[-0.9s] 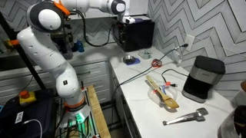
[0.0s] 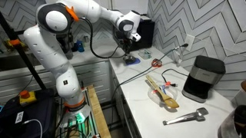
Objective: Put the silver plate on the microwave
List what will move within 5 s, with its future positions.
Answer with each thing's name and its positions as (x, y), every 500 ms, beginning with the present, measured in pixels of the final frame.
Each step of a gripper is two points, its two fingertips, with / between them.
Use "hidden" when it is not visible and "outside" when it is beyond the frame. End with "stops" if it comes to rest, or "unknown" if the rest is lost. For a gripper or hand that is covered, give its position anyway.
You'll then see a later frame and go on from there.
small silver plate: (129, 59) (129, 59) (129, 59) (129, 58) (130, 57) (129, 51) (127, 43) (125, 36) (127, 30) (128, 24) (130, 20)
gripper: (126, 56)/(124, 50) (125, 61)/(124, 54) (131, 62)/(130, 55) (132, 64)/(131, 60) (132, 62)/(132, 61) (133, 48)/(133, 48) (134, 39)/(134, 39) (138, 24)/(138, 24) (137, 15)/(137, 15) (137, 15)/(137, 15) (136, 17)/(135, 17)

